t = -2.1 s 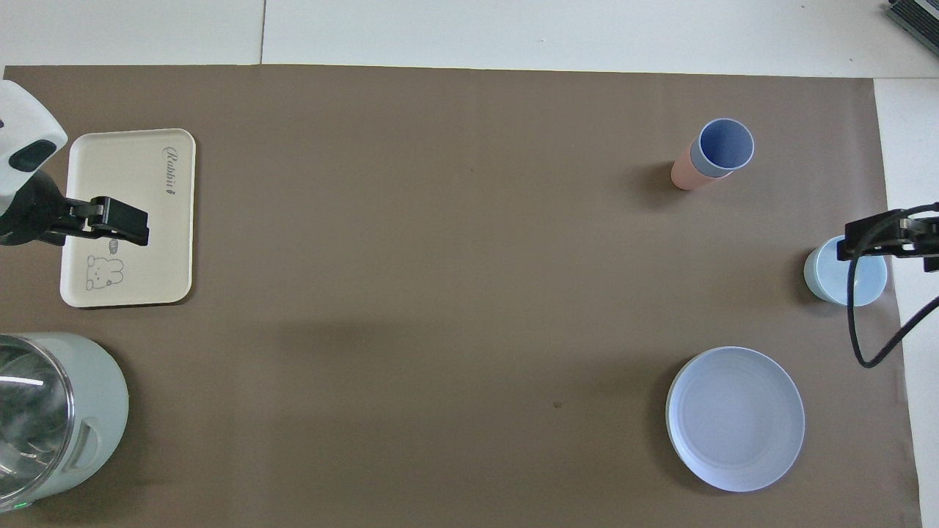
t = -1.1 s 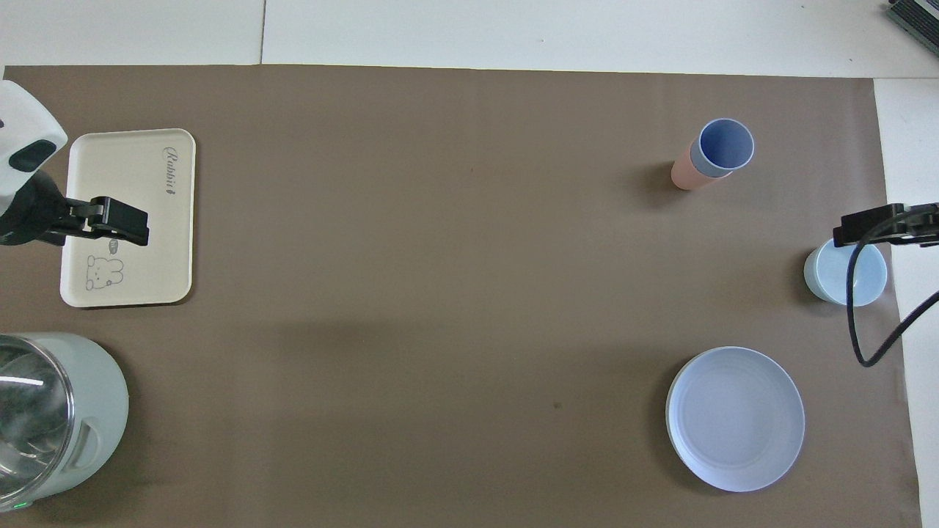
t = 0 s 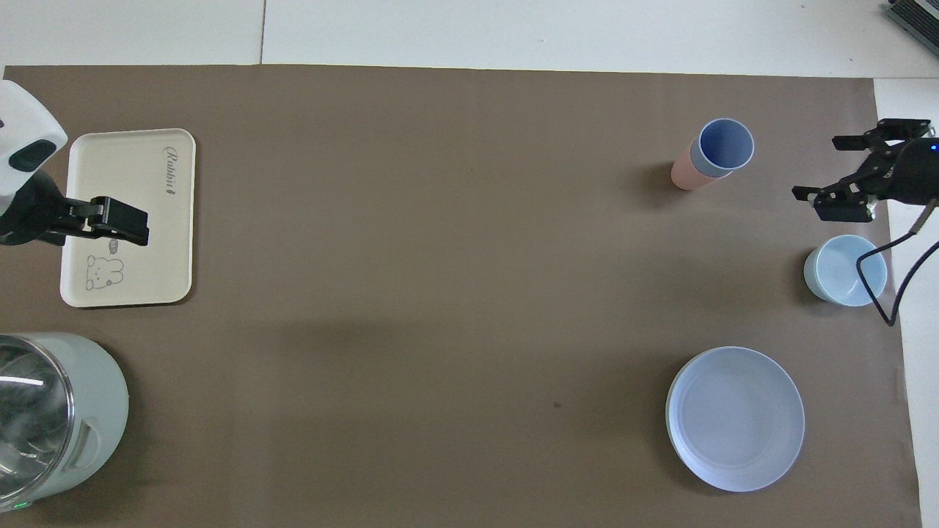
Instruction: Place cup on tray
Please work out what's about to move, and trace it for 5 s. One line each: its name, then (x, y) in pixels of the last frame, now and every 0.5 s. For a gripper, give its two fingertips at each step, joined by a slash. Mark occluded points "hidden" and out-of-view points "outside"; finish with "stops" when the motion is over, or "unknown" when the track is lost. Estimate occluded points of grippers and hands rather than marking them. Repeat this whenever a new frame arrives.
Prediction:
blue ribbed cup: (716, 151) (716, 151) (716, 151) (716, 151) (716, 151) (715, 152) (717, 150) (716, 137) (712, 120) (694, 123) (651, 138)
pink cup: (704, 161) (704, 161) (704, 161) (704, 161) (704, 161) (703, 163) (704, 161) (706, 151) (706, 136) (694, 139) (661, 152)
robot's left gripper: (140, 236)/(61, 236) (140, 236)/(61, 236) (140, 236)/(61, 236) (140, 236)/(61, 236) (140, 236)/(61, 236) (140, 236)/(61, 236) (140, 236)/(61, 236) (151, 237)/(73, 236) (175, 237)/(98, 233) (297, 203)/(243, 221) (470, 156)/(439, 183)
robot's right gripper: (820, 146)/(785, 190) (781, 164)/(752, 200) (753, 162)/(725, 197) (737, 153)/(707, 189) (721, 148)/(691, 184) (726, 143)/(693, 178) (723, 139)/(690, 174) (714, 139)/(686, 168) (717, 115)/(685, 149) (711, 117)/(681, 158) (663, 134)/(634, 179)

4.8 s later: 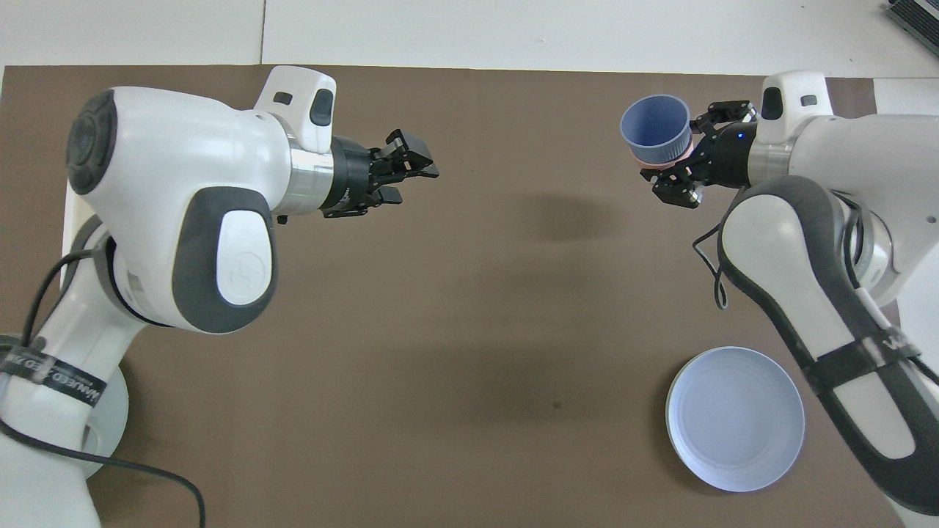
blue ribbed cup: (660, 133) (632, 148) (612, 172) (613, 172) (613, 172) (579, 142) (341, 76) (150, 127) (82, 196) (95, 197) (103, 199)
pink cup: (668, 148) (646, 160) (631, 185) (631, 185) (631, 185) (631, 185) (667, 158) (711, 113) (716, 117) (710, 147) (710, 164)
robot's left gripper: (432, 167)/(399, 193) (531, 160)/(505, 184) (556, 142)/(532, 168) (596, 174)/(572, 194) (586, 181)/(581, 184) (511, 124)/(507, 128) (311, 78)/(307, 81) (114, 123)/(110, 124) (48, 201)/(44, 201) (67, 197)/(63, 197) (72, 193)/(64, 194)
robot's right gripper: (676, 128)/(647, 171) (640, 152)/(614, 200) (637, 159)/(613, 208) (637, 159)/(614, 209) (638, 161)/(614, 211) (639, 160)/(615, 210) (684, 136)/(652, 182) (729, 94)/(689, 127) (732, 106)/(695, 133) (723, 135)/(687, 160) (726, 151)/(691, 177)

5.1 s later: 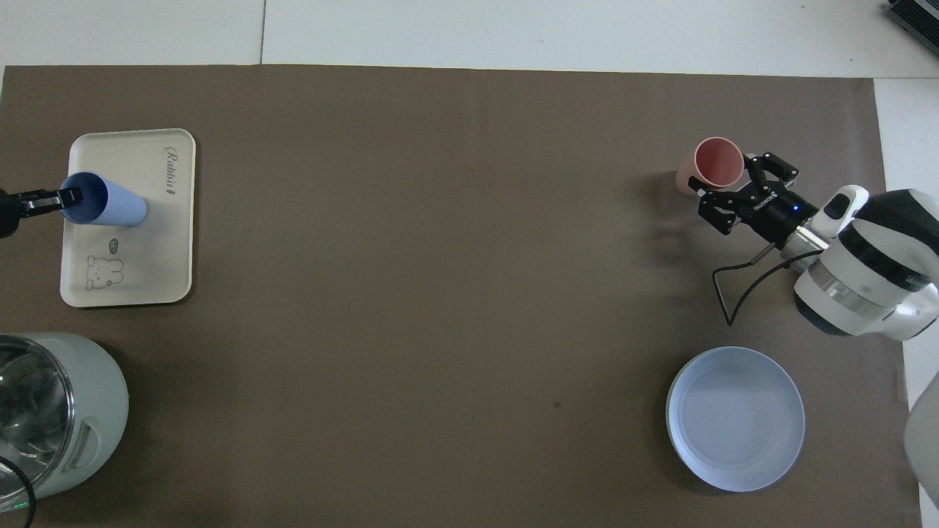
robot's left gripper: (72, 189)/(59, 191) (84, 165)/(36, 166) (81, 205)/(18, 194) (110, 206)/(26, 191) (85, 222)/(2, 215) (125, 227)/(48, 224) (146, 222)/(68, 220) (169, 225)/(92, 221) (146, 224)/(68, 223) (136, 240)/(57, 240) (130, 243)/(50, 243)
robot's right gripper: (725, 153)/(690, 179) (728, 153)/(687, 184) (763, 133)/(713, 166) (783, 123)/(734, 162) (822, 122)/(775, 173) (813, 154)/(757, 201) (851, 214)/(778, 223) (938, 276)/(859, 263) outside/(859, 264) stops

